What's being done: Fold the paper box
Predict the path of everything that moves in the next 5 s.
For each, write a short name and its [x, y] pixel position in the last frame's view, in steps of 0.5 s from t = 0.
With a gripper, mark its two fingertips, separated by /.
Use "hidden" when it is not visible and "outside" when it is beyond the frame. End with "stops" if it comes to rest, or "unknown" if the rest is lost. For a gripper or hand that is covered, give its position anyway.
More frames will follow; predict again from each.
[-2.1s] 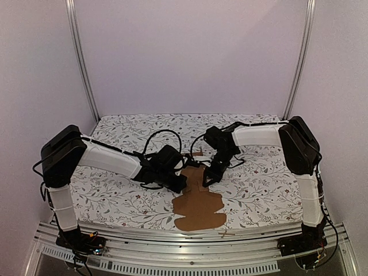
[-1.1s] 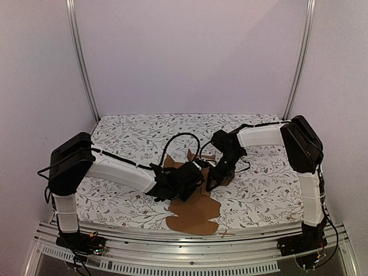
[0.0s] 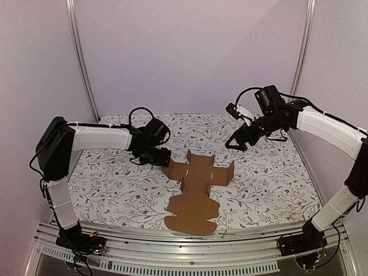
brown cardboard box: [196, 191] [189, 198] [189, 197] [193, 193] [193, 194] [200, 184] [203, 185] [209, 189] [210, 198] [211, 205] [211, 202]
robot's left gripper: [152, 161]/[168, 163] [167, 162]/[168, 163] [175, 157]/[176, 157] [177, 154]/[178, 154] [178, 155]/[178, 155] [167, 152]/[175, 156] [152, 172]/[162, 176] [151, 160]/[160, 162] [167, 164]/[174, 165] [174, 179]/[181, 183] [178, 175]/[186, 180]
robot's right gripper: [226, 146]/[237, 135] [226, 155]/[236, 145] [220, 150]/[229, 141] [221, 159]/[227, 155] [222, 158]/[224, 157] [226, 154]/[227, 154] [224, 153]/[224, 152] [223, 153]/[223, 152] [218, 165]/[218, 164] [214, 172]/[214, 171] [212, 167]/[212, 167]

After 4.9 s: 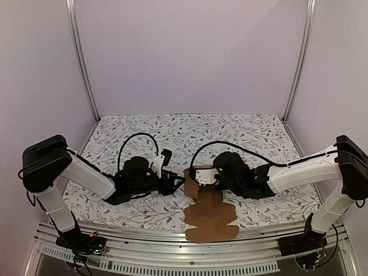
brown cardboard box: [211, 202] [211, 203] [211, 202] [208, 197] [205, 192] [203, 193] [206, 194] [208, 195] [203, 197] [199, 200] [201, 194]
robot's left gripper: [177, 176]/[185, 180] [183, 178]/[192, 185] [186, 181]/[195, 188] [183, 182]/[193, 190] [180, 175]/[190, 182] [183, 177]/[191, 183] [184, 175]/[192, 181] [175, 146]/[186, 147] [180, 167]/[182, 168] [182, 168]/[182, 168] [183, 163]/[183, 163]
robot's right gripper: [212, 167]/[212, 167] [210, 169]/[210, 169] [209, 172]/[210, 172] [202, 167]/[202, 166] [201, 163]/[202, 162] [202, 171]/[203, 165] [210, 175]/[211, 164] [227, 156]/[235, 143] [231, 157]/[239, 147] [228, 152]/[236, 146] [229, 162]/[233, 161]

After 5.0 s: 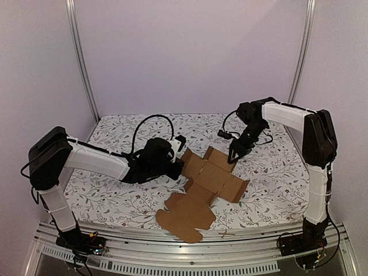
brown cardboard box: [201, 194] [201, 194] [201, 193] [211, 179] [212, 182] [211, 190] [213, 195] [213, 200] [213, 203] [217, 204] [221, 205]
robot's left gripper: [183, 163]/[183, 163] [183, 163]/[183, 163] [183, 163]/[184, 163] [173, 160]/[181, 164] [154, 167]/[164, 169] [164, 170]/[172, 172] [177, 174]/[185, 179] [183, 182]/[190, 188] [184, 185]/[189, 193] [191, 189]/[195, 198] [193, 188]/[201, 199]
robot's right gripper: [229, 162]/[233, 161] [228, 161]/[231, 159] [229, 161]/[230, 160] [232, 154]/[232, 154] [225, 144]/[225, 144] [216, 155]/[216, 155] [217, 166]/[217, 166] [218, 171]/[218, 171] [218, 175]/[218, 175] [218, 177]/[218, 176] [216, 179]/[216, 178]

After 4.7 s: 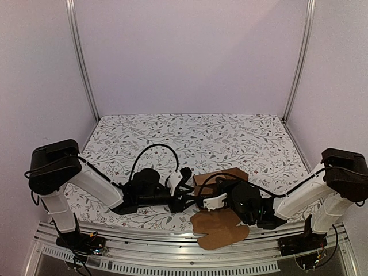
brown cardboard box: [221, 205] [221, 205] [216, 203] [214, 201] [216, 196] [218, 190] [217, 190] [217, 190] [214, 195] [211, 198] [213, 194]
robot's left gripper: [194, 190]/[200, 200] [192, 187]/[202, 198] [191, 184]/[200, 192] [193, 185]/[200, 190] [193, 179]/[203, 187] [204, 173]/[212, 184] [201, 151]/[211, 159] [196, 158]/[205, 162] [203, 162]/[203, 162] [202, 165]/[202, 166] [201, 161]/[201, 162]
robot's right gripper: [217, 179]/[217, 178] [216, 180]/[216, 180] [217, 182]/[217, 180] [216, 183]/[216, 179] [216, 184]/[216, 183] [216, 185]/[216, 184] [232, 155]/[235, 147] [244, 152]/[254, 141] [247, 157]/[256, 147] [243, 163]/[251, 160] [245, 168]/[249, 168]

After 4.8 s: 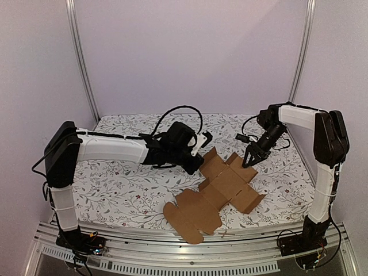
brown cardboard box: [213, 194] [212, 194] [211, 194] [213, 185] [221, 166] [218, 188] [219, 194] [227, 200] [230, 202] stops
robot's left gripper: [201, 162]/[202, 162] [200, 162]/[201, 162] [200, 162]/[200, 162] [190, 156]/[198, 163] [156, 162]/[166, 167] [143, 167]/[153, 168] [169, 169]/[177, 172] [191, 179]/[197, 185] [188, 193]/[195, 200] [195, 189]/[202, 197] [202, 182]/[212, 191]
robot's right gripper: [244, 166]/[250, 165] [247, 169]/[249, 169] [248, 169]/[249, 169] [251, 163]/[251, 163] [238, 132]/[238, 131] [223, 151]/[223, 151] [220, 162]/[220, 161] [225, 172]/[225, 171] [231, 173]/[231, 172] stops

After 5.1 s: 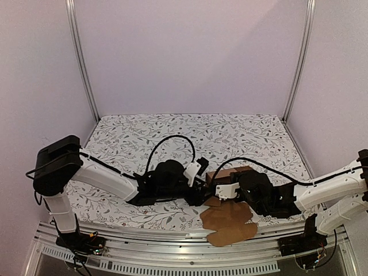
brown cardboard box: [230, 204] [230, 204] [231, 202] [231, 202] [228, 200] [224, 199] [224, 199] [224, 198] [225, 199] [219, 199] [218, 195]
robot's left gripper: [204, 184]/[215, 193] [203, 188]/[215, 197] [205, 186]/[216, 193] [209, 184]/[217, 191] [212, 179]/[220, 185] [212, 177]/[216, 180] [213, 176]/[215, 178] [215, 175]/[217, 177] [215, 176]/[220, 180] [216, 174]/[220, 178] [217, 172]/[222, 176]
robot's right gripper: [231, 174]/[231, 173] [231, 180]/[231, 179] [233, 180]/[233, 179] [233, 181]/[233, 181] [233, 182]/[233, 182] [231, 183]/[231, 181] [235, 187]/[235, 169] [239, 163]/[245, 146] [223, 172]/[229, 170] stops

